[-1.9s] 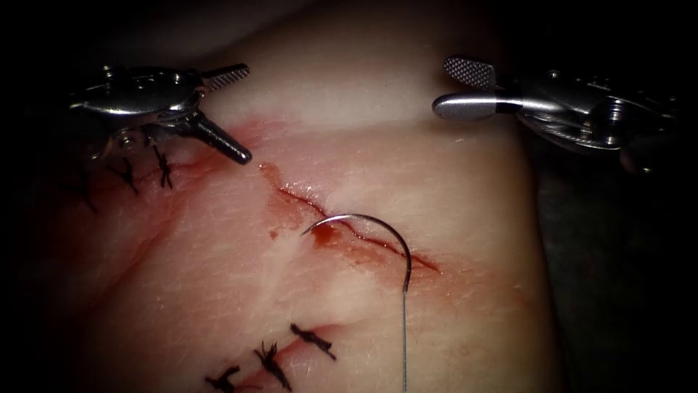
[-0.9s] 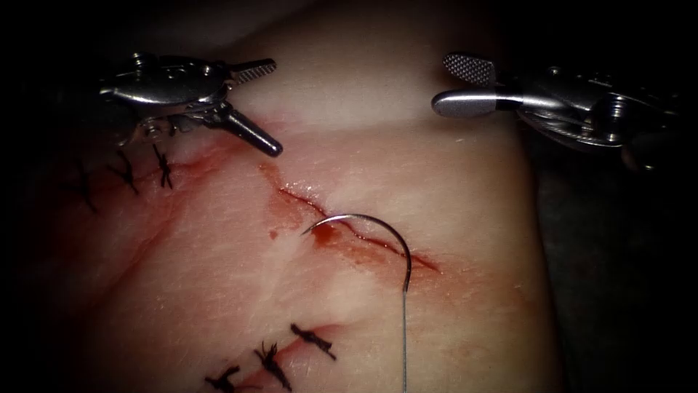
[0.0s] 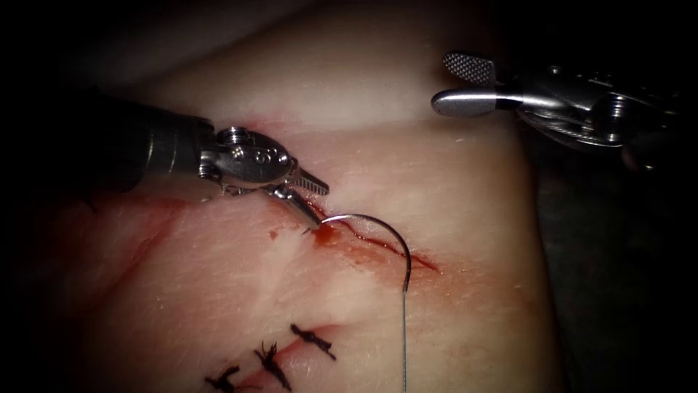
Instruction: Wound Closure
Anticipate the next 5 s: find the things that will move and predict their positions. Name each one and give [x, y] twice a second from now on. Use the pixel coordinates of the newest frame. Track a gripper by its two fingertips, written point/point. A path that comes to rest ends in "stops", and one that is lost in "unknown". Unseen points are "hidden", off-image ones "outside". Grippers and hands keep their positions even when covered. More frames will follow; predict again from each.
curved suture needle: [374, 233] [374, 233] [364, 205] [353, 177] [340, 160] [327, 145] [347, 140] [359, 138] [367, 132] [374, 126] [380, 113]
pale blue suture thread: [405, 342] [405, 342] [442, 290] [479, 237] [486, 145] [485, 42] [405, 29] [391, 30] [402, 31] [415, 30] [423, 27]
left gripper: [327, 191]/[320, 226] [349, 193]/[344, 228] [344, 188]/[339, 209] [338, 182]/[335, 190] [326, 176]/[323, 181] [311, 169]/[309, 175] [335, 167]/[332, 174] [347, 168]/[344, 177] [351, 170]/[348, 179] [349, 158]/[344, 167] [317, 110]/[314, 117]
right gripper: [444, 59]/[432, 103] [442, 61]/[430, 105] [442, 62]/[430, 106] [442, 63]/[430, 107] [411, 81]/[402, 131] [373, 104]/[367, 161] [373, 124]/[358, 164] [401, 94]/[375, 120] [400, 70]/[370, 88] [383, 68]/[373, 77] [381, 54]/[373, 66]

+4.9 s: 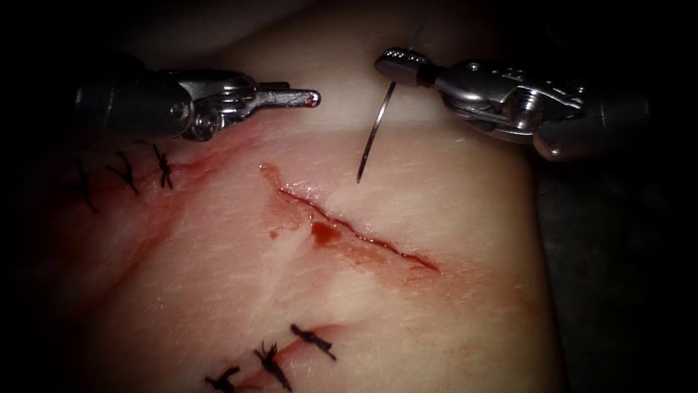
curved suture needle: [383, 110] [366, 124] [350, 136] [333, 142] [320, 133] [329, 112] [330, 122] [322, 122] [317, 130] [314, 137] [316, 142]
pale blue suture thread: [419, 25] [439, 32] [443, 43] [400, 61] [406, 52] [428, 31] [426, 33] [412, 33] [391, 30] [370, 28] [356, 31]
left gripper: [320, 96]/[316, 103] [307, 168]/[304, 176] [301, 229]/[297, 237] [308, 235]/[304, 242] [299, 223]/[295, 231] [277, 193]/[281, 219] [298, 177]/[294, 182] [315, 171]/[308, 183] [317, 173]/[311, 183] [318, 177]/[314, 186] [317, 185]/[314, 195]
right gripper: [384, 53]/[376, 64] [368, 57]/[358, 71] [350, 61]/[339, 77] [326, 68]/[316, 84] [322, 63]/[312, 78] [348, 50]/[337, 62] [344, 59]/[334, 73] [335, 57]/[325, 71] [335, 58]/[313, 93] [334, 61]/[306, 111] [328, 71]/[314, 108]

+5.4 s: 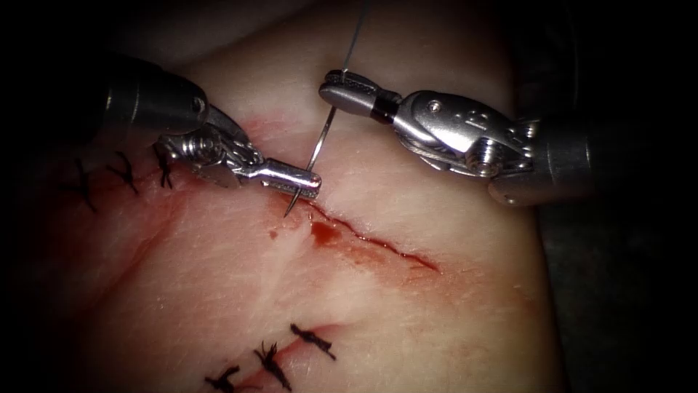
curved suture needle: [322, 139] [351, 111] [346, 121] [340, 130] [330, 146] [323, 157] [321, 160] stops
pale blue suture thread: [358, 31] [370, 17] [371, 51] [373, 85] [345, 136] [325, 174] [320, 186] [320, 188] [319, 191] [318, 194] [320, 183]
left gripper: [320, 181]/[316, 194] [286, 133]/[285, 150] [296, 184]/[294, 195] [306, 235]/[303, 240] stops
right gripper: [327, 75]/[320, 90] [365, 46]/[357, 61] [348, 61]/[342, 77] [332, 75]/[328, 93] [319, 99]/[316, 115] [309, 115]/[306, 130] [307, 119]/[303, 134] stops

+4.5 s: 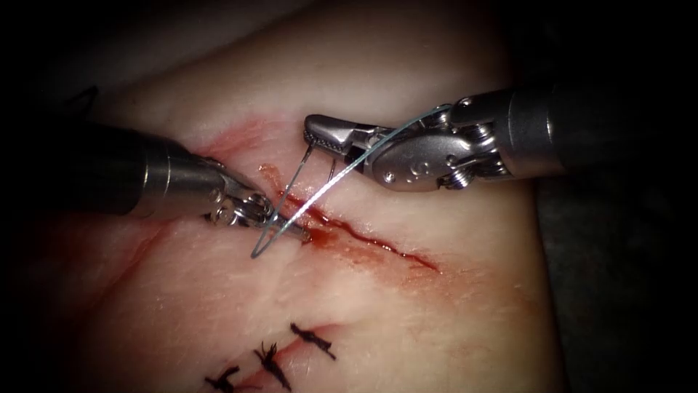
curved suture needle: [323, 163] [322, 165] [321, 167] [320, 169] [321, 170] [322, 171] [324, 173] [321, 181] [316, 188] [311, 193] [311, 194]
pale blue suture thread: [318, 194] [320, 183] [322, 172] [324, 162] [345, 132] [367, 102] [397, 53] [373, 18] [359, 17] [351, 22] [356, 23]
left gripper: [310, 236]/[306, 241] [306, 239]/[303, 245] [303, 243]/[300, 249] [300, 247]/[297, 252] [299, 249]/[296, 254] [298, 251]/[295, 256] [296, 251]/[292, 257] [295, 250]/[291, 256] [281, 238]/[278, 253] [265, 224]/[261, 249] [289, 196]/[275, 221]
right gripper: [308, 120]/[304, 135] [306, 123]/[303, 138] [305, 127]/[302, 141] [303, 130]/[301, 144] [307, 127]/[304, 142] [310, 125]/[306, 140] [317, 119]/[311, 134] [323, 123]/[316, 135] [322, 133]/[313, 144] [320, 144]/[309, 154] [321, 146]/[310, 155]

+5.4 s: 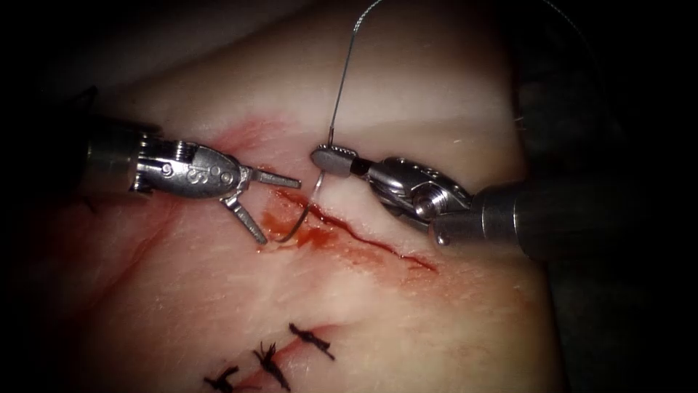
curved suture needle: [312, 194] [311, 196] [315, 199] [312, 205] [306, 212] [302, 216] [296, 198] [279, 167] [254, 130] [238, 93] [214, 67]
pale blue suture thread: [357, 24] [357, 25] [366, 25] [401, 23] [442, 21] [454, 31] [440, 86] [409, 131] [381, 136] [365, 140] [345, 163]
left gripper: [300, 183]/[265, 242] [313, 196]/[277, 243] [316, 220]/[297, 243] [315, 227]/[303, 244] [313, 230]/[305, 245] [307, 234]/[301, 249] [305, 212]/[300, 224] [294, 155]/[292, 165] [265, 70]/[267, 84] [240, 20]/[244, 35] [216, 12]/[219, 23]
right gripper: [323, 147]/[312, 156] [321, 150]/[310, 158] [322, 152]/[313, 161] [324, 152]/[311, 165] [326, 150]/[308, 169] [332, 157]/[314, 186] [348, 132]/[328, 165] [347, 102]/[325, 130] [311, 123]/[300, 137] [294, 170]/[290, 179] [329, 205]/[326, 214]

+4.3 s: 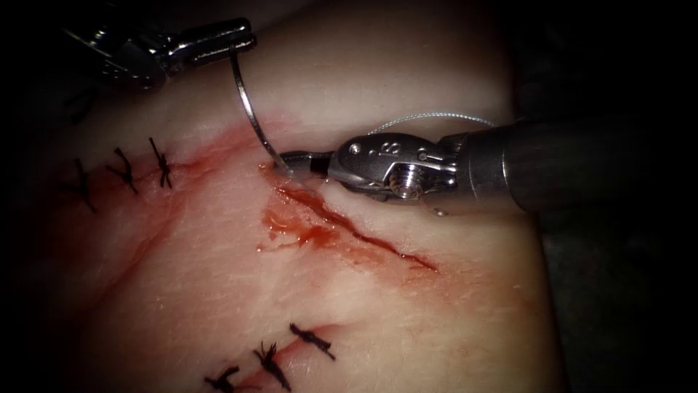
curved suture needle: [248, 104] [223, 77] [199, 51] [194, 56] [200, 60] [198, 23] [187, 8] hidden hidden hidden [171, 127]
pale blue suture thread: [373, 131] [353, 154] [334, 177] [318, 197] [325, 190] [320, 209] [333, 227] [365, 230] [398, 234] [337, 248] [343, 252]
left gripper: [250, 24]/[254, 40] [225, 15]/[229, 28] [201, 6]/[204, 15] [202, 8]/[205, 15] [213, 0]/[215, 7] outside outside outside outside outside [193, 103]/[189, 112]
right gripper: [280, 156]/[276, 165] [315, 191]/[312, 200] [350, 226]/[347, 235] [343, 198]/[339, 207] [278, 164]/[274, 174] [252, 283]/[248, 293] [316, 358]/[316, 369] [452, 365]/[450, 376] [587, 372]/[585, 383] [514, 312]/[513, 325] [436, 205]/[414, 232]

